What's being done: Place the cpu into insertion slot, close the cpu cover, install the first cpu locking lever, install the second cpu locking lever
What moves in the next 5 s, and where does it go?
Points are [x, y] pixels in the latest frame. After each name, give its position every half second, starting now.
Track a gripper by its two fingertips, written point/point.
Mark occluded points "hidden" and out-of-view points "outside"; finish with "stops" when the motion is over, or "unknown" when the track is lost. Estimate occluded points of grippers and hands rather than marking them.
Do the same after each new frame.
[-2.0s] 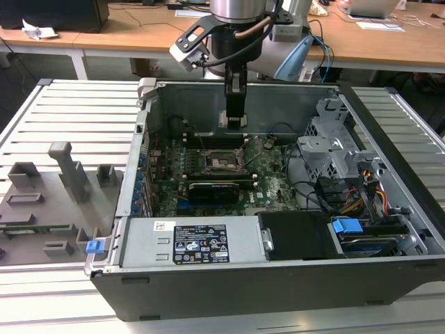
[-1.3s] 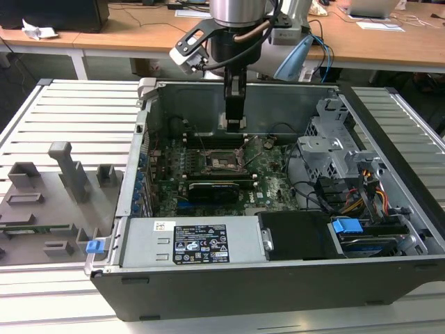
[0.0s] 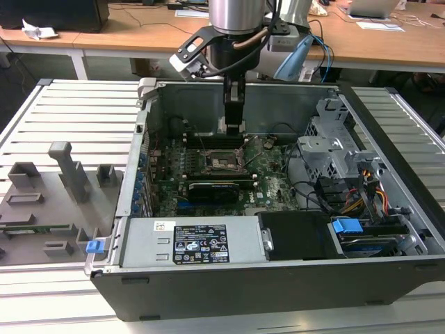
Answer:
silver CPU chip: [232, 125] [231, 127] [230, 131] [229, 135] [229, 137] [229, 140] [228, 143] [227, 146] [226, 150] [225, 153] [225, 155]
gripper: [233, 138]/[233, 122] [233, 139]/[233, 124] [232, 143]/[232, 128] [233, 146]/[230, 131] [232, 149]/[229, 134] [232, 150]/[229, 135] [232, 153]/[229, 138] [230, 159]/[227, 145] [229, 161]/[226, 147] [228, 164]/[226, 150] [227, 167]/[225, 153]

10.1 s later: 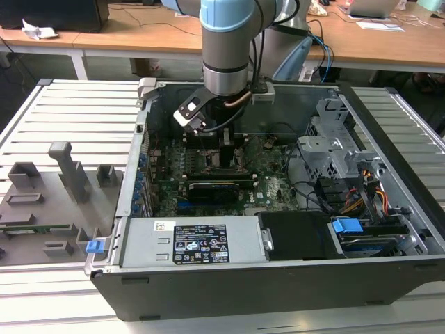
gripper: [225, 168]/[224, 152] [225, 163]/[224, 153] [225, 157]/[225, 155] [225, 155]/[225, 155] [225, 154]/[225, 154] [225, 151]/[225, 151] [226, 149]/[226, 149] [226, 148]/[226, 147] [226, 144]/[226, 143] [227, 139]/[227, 138] [227, 135]/[227, 135]

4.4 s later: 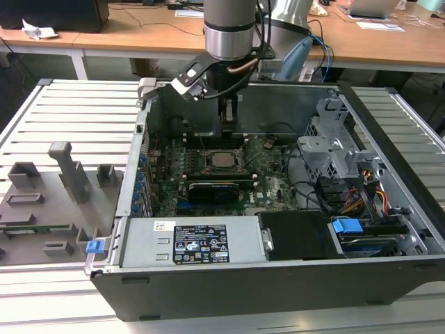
gripper: [227, 140]/[227, 139] [227, 135]/[227, 135] [227, 137]/[227, 137] [235, 138]/[235, 138] [242, 138]/[242, 138] [248, 138]/[248, 138] [253, 139]/[253, 139] [255, 140]/[255, 140] [257, 140]/[257, 140] [258, 140]/[258, 140] [263, 140]/[263, 140]

